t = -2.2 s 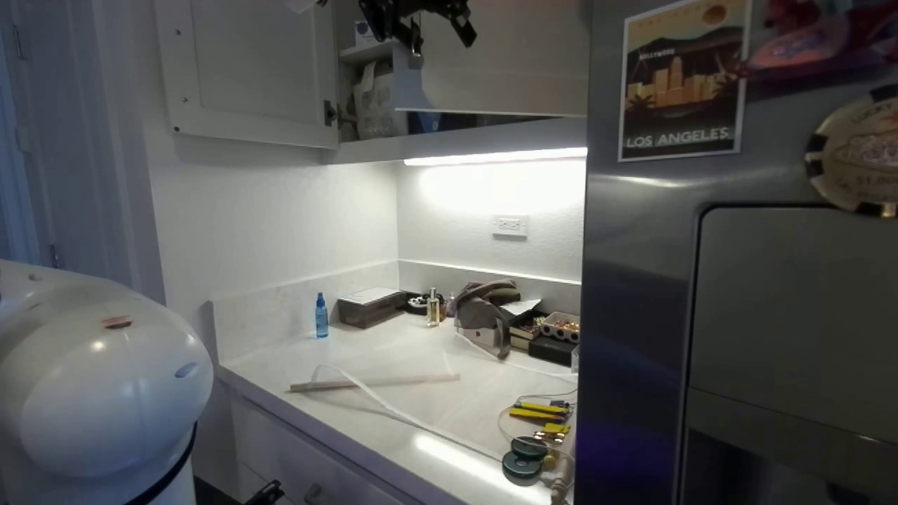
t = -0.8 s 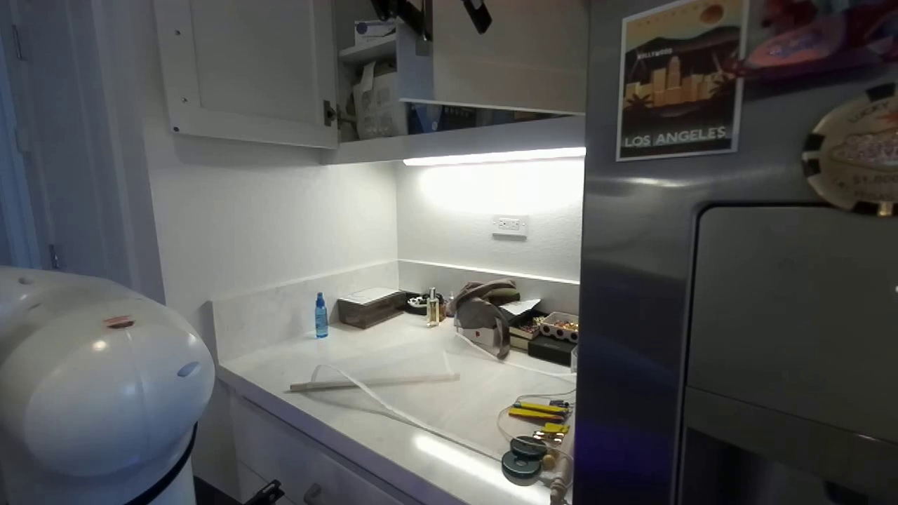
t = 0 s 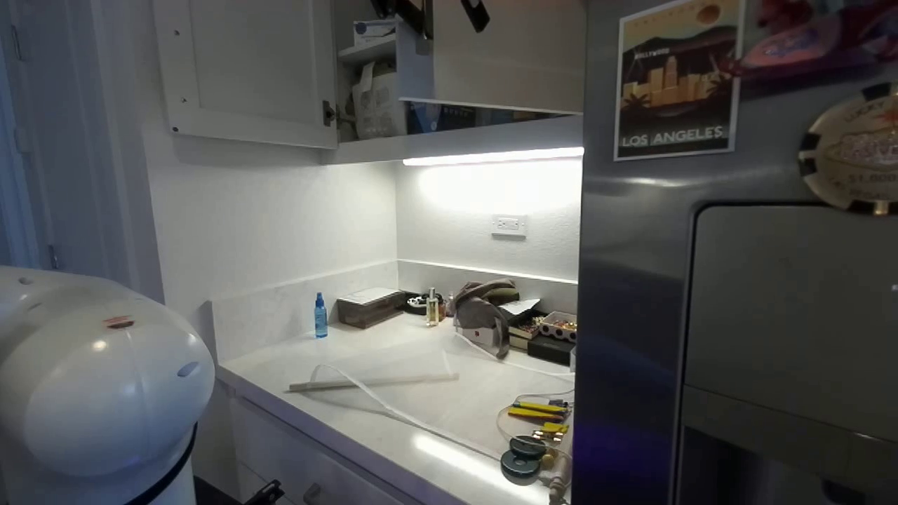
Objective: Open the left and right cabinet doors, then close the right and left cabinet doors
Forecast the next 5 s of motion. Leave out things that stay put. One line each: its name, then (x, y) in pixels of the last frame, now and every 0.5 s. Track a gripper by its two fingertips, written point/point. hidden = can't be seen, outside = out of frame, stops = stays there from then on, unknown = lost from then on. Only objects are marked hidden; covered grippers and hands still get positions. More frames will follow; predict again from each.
white cabinet door with metal handle: (498, 50) (498, 50) (498, 50) (498, 50) (498, 50) (498, 50) (499, 50) (500, 50) (504, 48) (510, 46) (516, 44)
gripper: (483, 26)/(431, 41) (459, 59)/(416, 69) (417, 103)/(370, 111) (389, 85)/(340, 94) (352, 70)/(317, 80) (376, 48)/(374, 50) (400, 40)/(400, 40) (403, 34)/(403, 35) (415, 5)/(415, 5) (422, 14)/(422, 14) (428, 15)/(428, 16)

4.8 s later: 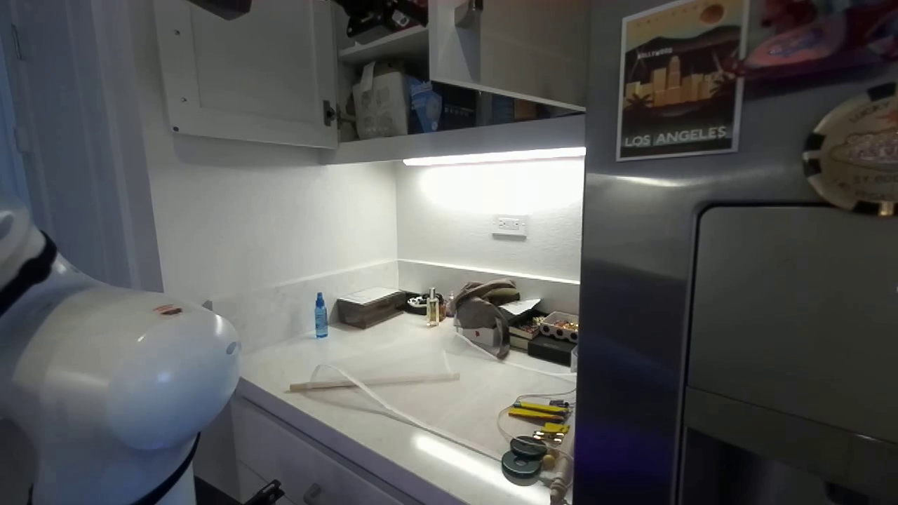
gripper: (425, 21)/(425, 22) (431, 1)/(430, 2) outside outside (408, 69)/(408, 69) (418, 72)/(400, 83) (413, 57)/(370, 75) (351, 48)/(307, 63) (293, 46)/(252, 62) stops

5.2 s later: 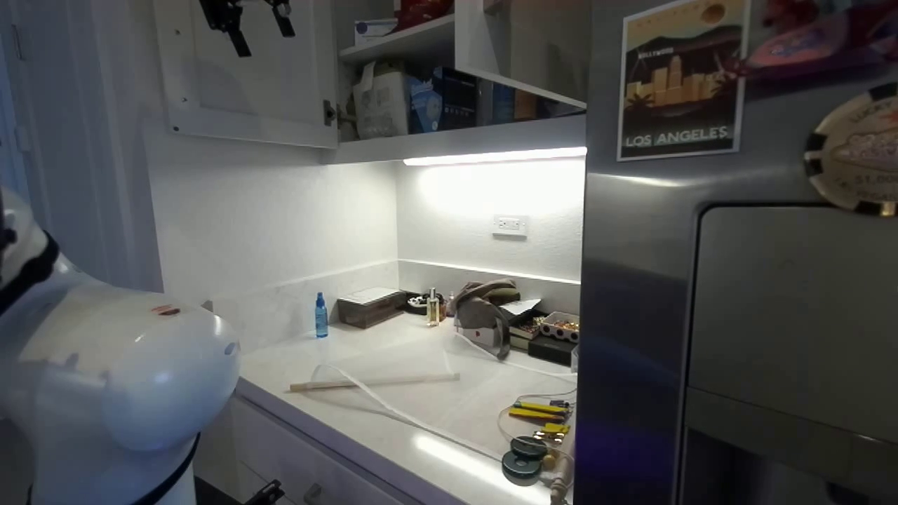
white cabinet door with metal handle: (525, 42) (525, 42) (525, 42) (525, 42) (525, 42) (525, 42) (525, 42) (524, 42) (520, 43) (512, 46) (501, 49)
gripper: (289, 39)/(248, 57) outside/(202, 13) outside outside outside outside outside outside outside outside outside

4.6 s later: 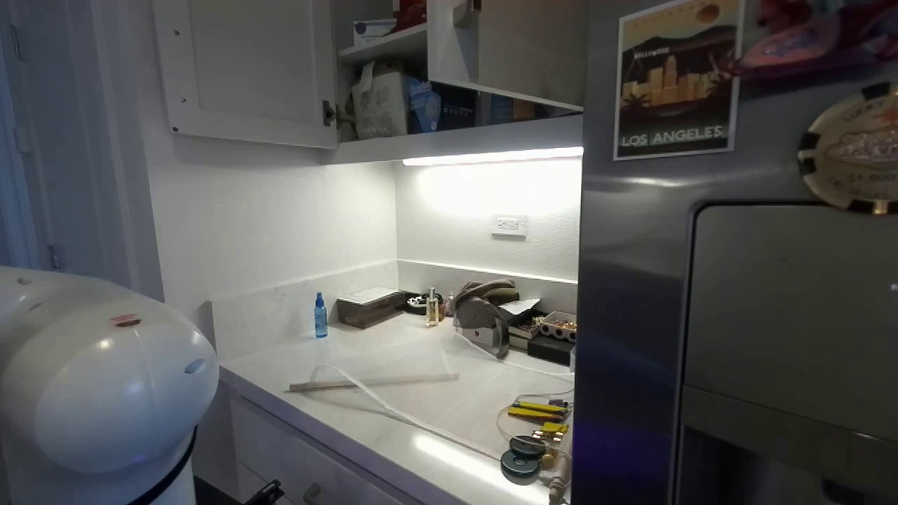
white cabinet door with metal handle: (511, 46) (499, 49) (493, 55) (496, 59) (499, 60) (502, 62) (505, 62) (507, 63) stops
gripper: outside outside outside outside outside outside outside outside outside outside (333, 63)/(281, 51)

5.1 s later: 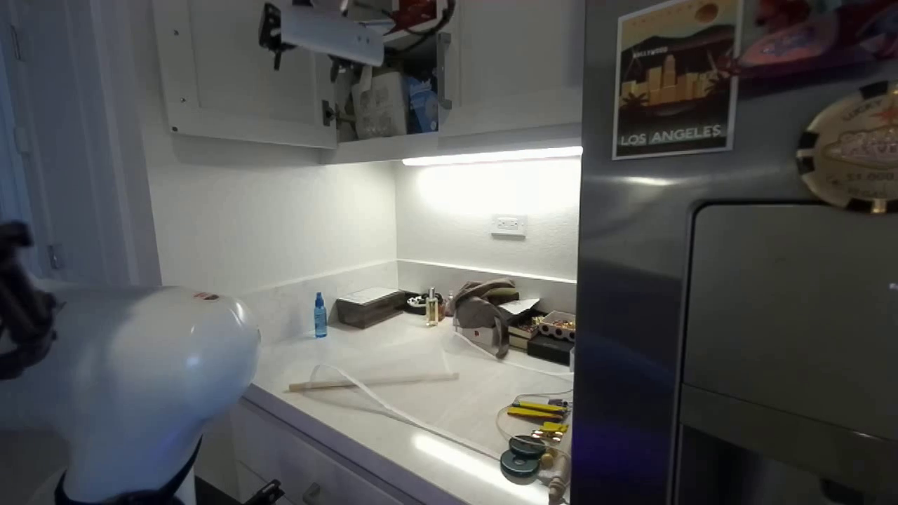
gripper: (331, 79)/(280, 68) (301, 114)/(256, 112) (277, 86)/(230, 86) (257, 59)/(207, 61) (240, 33)/(190, 38) (247, 17)/(195, 13) (248, 18)/(197, 7) (247, 19)/(195, 9) (206, 10)/(152, 5) (211, 11)/(160, 10) outside

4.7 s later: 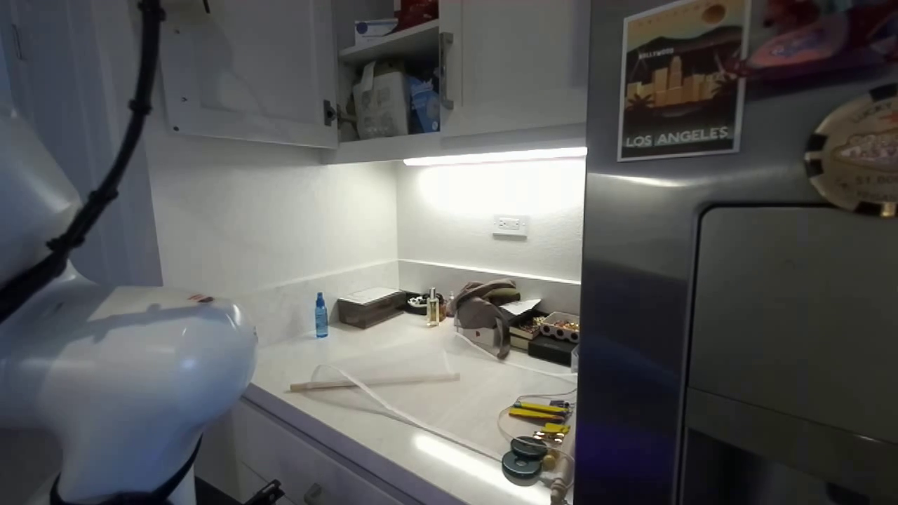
white cabinet door with metal handle: (250, 67) (250, 67) (250, 67) (258, 66) (267, 65) (291, 65) (317, 66) (341, 67) (350, 67) (361, 67) (370, 68)
gripper: (206, 8)/(155, 7) outside outside/(159, 0) outside outside outside/(259, 21) outside/(314, 21) outside/(347, 16) outside/(340, 9) outside/(335, 12) (368, 5)/(367, 17)

